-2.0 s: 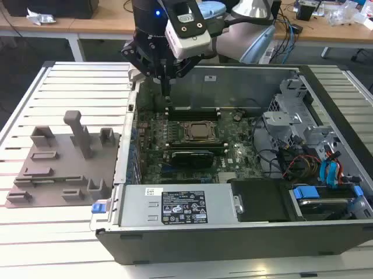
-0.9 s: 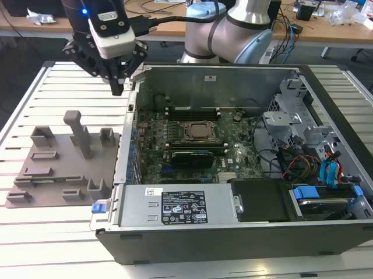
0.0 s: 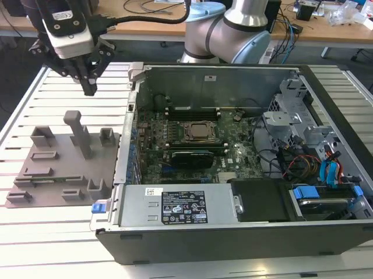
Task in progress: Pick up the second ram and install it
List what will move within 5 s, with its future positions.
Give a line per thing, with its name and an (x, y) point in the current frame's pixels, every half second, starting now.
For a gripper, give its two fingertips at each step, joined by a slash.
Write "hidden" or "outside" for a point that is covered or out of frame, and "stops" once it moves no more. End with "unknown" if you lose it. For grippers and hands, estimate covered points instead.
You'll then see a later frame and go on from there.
black two-finger gripper: (88, 95)/(91, 95) (68, 96)/(71, 95) (49, 96)/(52, 95) (35, 96)/(38, 95) (28, 96)/(32, 95) (26, 98)/(29, 97) (24, 101)/(27, 99) (22, 104)/(26, 103) (19, 113)/(22, 112) (16, 121)/(20, 120) (15, 125)/(19, 124)

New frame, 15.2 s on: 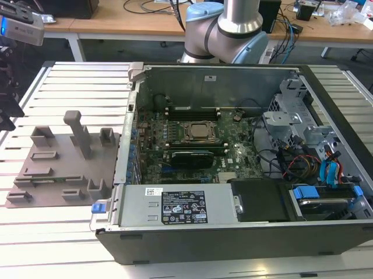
black two-finger gripper: (13, 129)/(22, 116) (15, 132)/(23, 118) (16, 135)/(24, 121) (18, 137)/(26, 123) (19, 139)/(27, 125) (20, 140)/(29, 127) (22, 142)/(30, 129) (24, 144)/(32, 131) (26, 147)/(33, 133) (27, 148)/(35, 135) (28, 149)/(36, 136)

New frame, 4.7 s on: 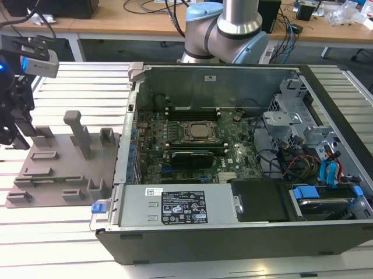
black two-finger gripper: (27, 148)/(35, 135) (29, 150)/(36, 137) (30, 152)/(37, 139) (32, 155)/(39, 142) (34, 157)/(41, 144) (35, 159)/(43, 146) (37, 161)/(44, 148) (38, 163)/(45, 151) (40, 165)/(47, 152) (41, 166)/(48, 153) (42, 167)/(48, 155)

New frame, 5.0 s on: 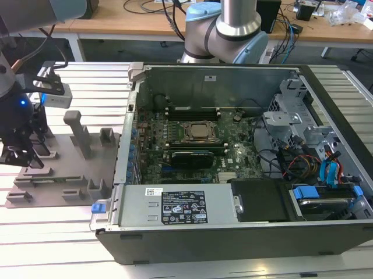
black two-finger gripper: (42, 167)/(48, 155) (43, 169)/(50, 156) (45, 171)/(51, 158) (48, 174)/(54, 162) (50, 177)/(55, 166) (51, 178)/(55, 168) (52, 179)/(56, 170) (53, 180)/(56, 173) (53, 182)/(56, 175) stops

